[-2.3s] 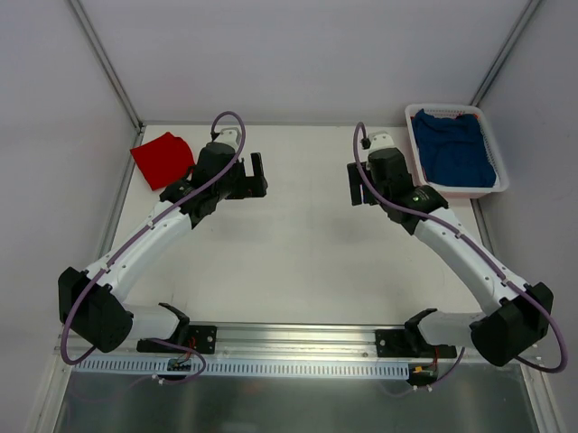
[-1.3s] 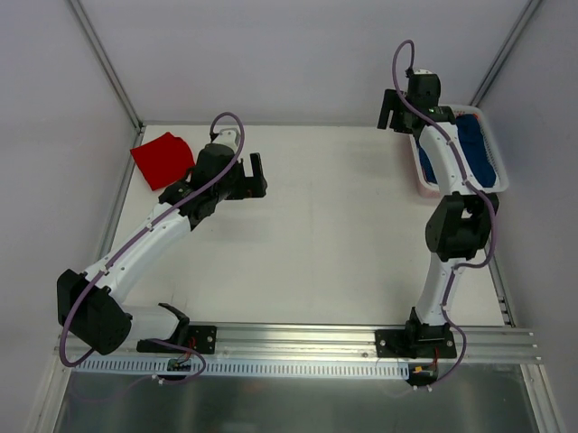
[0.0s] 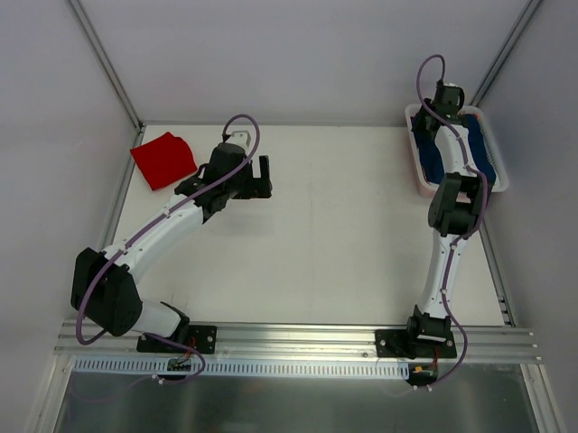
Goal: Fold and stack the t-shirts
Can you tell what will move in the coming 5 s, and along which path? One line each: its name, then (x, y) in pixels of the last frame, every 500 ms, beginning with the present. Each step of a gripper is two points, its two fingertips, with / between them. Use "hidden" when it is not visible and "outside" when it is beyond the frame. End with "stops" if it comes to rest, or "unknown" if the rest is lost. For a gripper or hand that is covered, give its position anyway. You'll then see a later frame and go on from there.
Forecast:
blue printed t-shirt: (453, 150) (453, 150) (454, 149) (433, 140) (386, 121) (352, 166) (336, 281) stops
robot's left gripper: (240, 186)/(271, 186) (240, 186)/(271, 187) (241, 187)/(272, 188) (241, 190)/(272, 191) (240, 198)/(270, 198) (237, 200)/(268, 200) (237, 202)/(268, 200) (252, 237)/(281, 237) (268, 246)/(294, 246) (278, 244)/(303, 244) (286, 244)/(306, 245)
robot's right gripper: (416, 129)/(424, 132) (416, 136)/(420, 138) (417, 139)/(417, 139) (429, 117)/(429, 117) (427, 76)/(427, 76) (414, 82)/(432, 80) (363, 148)/(389, 147) (357, 199)/(379, 201) (351, 232)/(367, 235) (342, 238)/(354, 241) (342, 237)/(350, 239)

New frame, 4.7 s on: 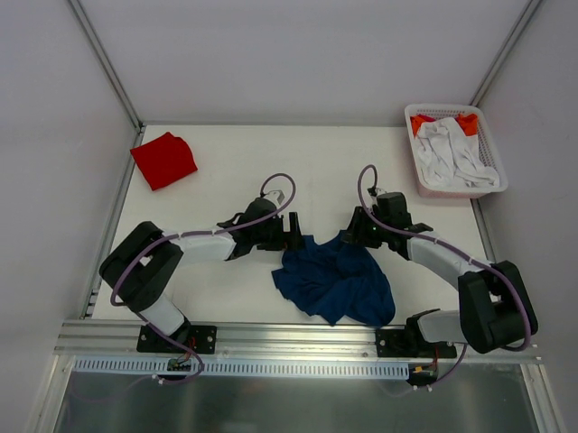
blue printed t-shirt: (336, 280) (336, 280) (328, 257) (318, 232) (248, 208) (113, 237) (115, 249) (233, 243) (277, 249) (313, 248) (319, 250)
robot's left gripper: (281, 243)/(305, 243) (292, 246)/(303, 246) (297, 243)/(297, 243) (282, 173)/(283, 173) (198, 140)/(199, 140) (10, 150)/(11, 151) (116, 136)/(117, 136) (284, 150)/(285, 151) (350, 185)/(350, 185) (406, 194)/(407, 194) (385, 184)/(409, 198)
robot's right gripper: (341, 238)/(352, 240) (346, 238)/(346, 238) (349, 236)/(349, 236) (369, 173)/(369, 173) (417, 165)/(417, 165) (526, 190)/(526, 190) (446, 168)/(446, 168) (425, 182)/(425, 182) (416, 189)/(416, 189) (407, 191)/(407, 191) (403, 192)/(403, 192)

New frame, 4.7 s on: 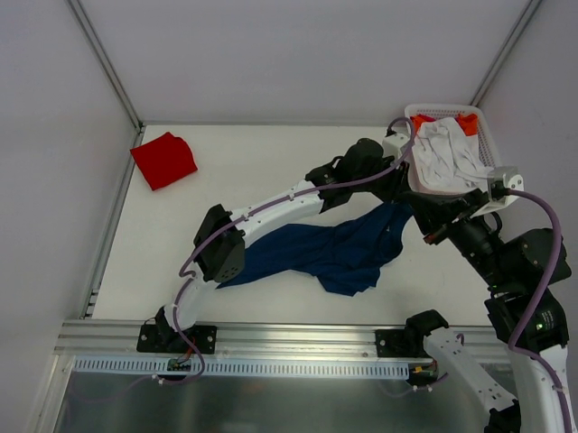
robot's left gripper: (405, 189)/(411, 194) (339, 197)/(365, 207) (282, 220)/(309, 224) (236, 254)/(260, 250) (222, 268)/(240, 262) (217, 274)/(235, 267) (217, 274)/(234, 266) (217, 274)/(234, 266) (218, 279)/(227, 275) (217, 278)/(226, 274) (223, 271)/(232, 267)
robot's right gripper: (406, 191)/(406, 191) (390, 197)/(391, 196) (365, 232)/(369, 232) (364, 233)/(368, 233) (362, 240)/(366, 240) (356, 251)/(368, 252) (353, 249)/(363, 250) (355, 244)/(355, 244) stops

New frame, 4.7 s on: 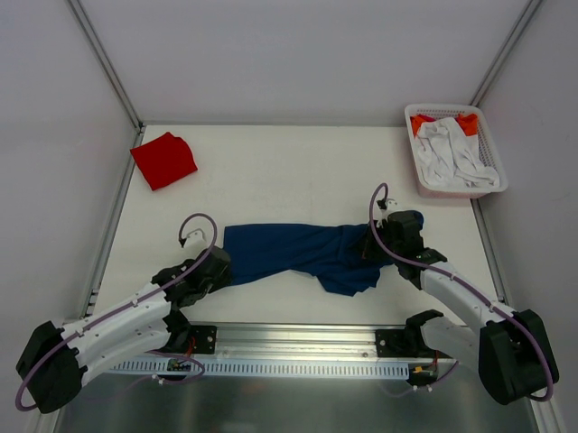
blue printed t-shirt: (312, 253) (312, 253) (312, 253) (312, 253) (300, 248) (283, 233) (287, 241) (268, 274) (271, 267) (290, 249) (291, 248)
robot's left gripper: (219, 277)/(228, 273) (224, 270)/(232, 267) (228, 269)/(230, 268) (230, 266)/(230, 265) (231, 211)/(232, 210) (141, 160)/(142, 160) (37, 178)/(37, 178) outside (104, 159)/(105, 159) (202, 146)/(203, 146) (204, 142)/(205, 142)
robot's right gripper: (353, 246)/(353, 246) (351, 246)/(351, 246) (351, 246)/(351, 246) (352, 245)/(352, 245) (368, 206)/(368, 206) (437, 164)/(437, 164) (541, 197)/(541, 197) outside (468, 156)/(468, 156) (389, 153)/(389, 153) (380, 155)/(380, 155)

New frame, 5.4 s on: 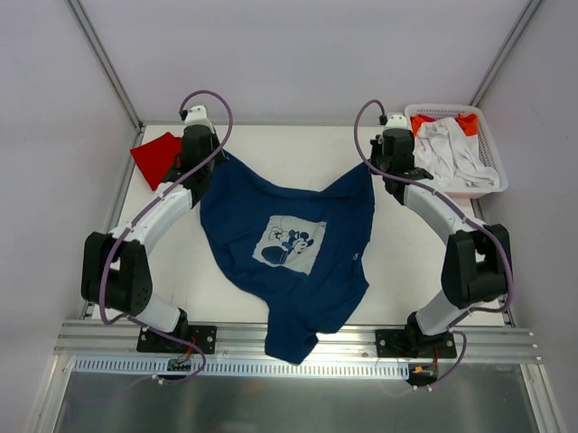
blue printed t-shirt: (290, 249) (289, 242) (289, 234) stops
robot's left gripper: (216, 145)/(217, 145) (220, 127)/(221, 126) (222, 122)/(223, 122) (210, 122)/(237, 116) (201, 147)/(229, 139) (196, 165)/(224, 155) stops
robot's right gripper: (375, 158)/(375, 158) (371, 140)/(371, 140) (371, 143)/(371, 143) (366, 144)/(380, 145) (359, 157)/(371, 157) (352, 172)/(361, 172) (355, 178)/(364, 178) (353, 177)/(361, 178) (355, 177)/(362, 179) (353, 179)/(359, 181) (354, 177)/(354, 177)

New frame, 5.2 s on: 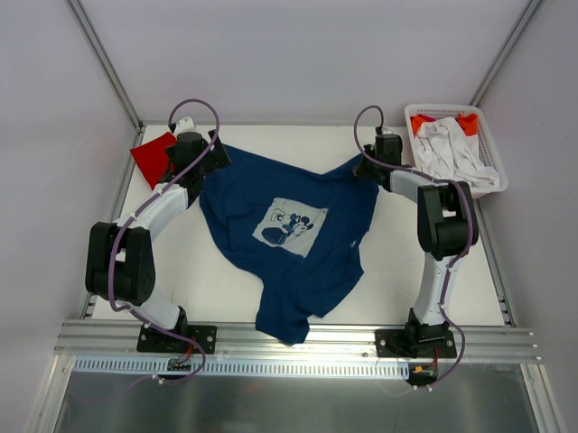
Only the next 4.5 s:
robot's left gripper: (194, 163)/(223, 153) (194, 164)/(222, 154) (194, 167)/(222, 157) (192, 187)/(220, 174) (192, 195)/(220, 182) stops
robot's right gripper: (354, 170)/(354, 170) (343, 137)/(346, 138) (336, 156)/(351, 163) (319, 170)/(336, 173) (301, 220)/(319, 220) (302, 244)/(322, 242) (314, 247)/(335, 241) (313, 251)/(333, 245) (332, 224)/(352, 223) (344, 192)/(364, 194)

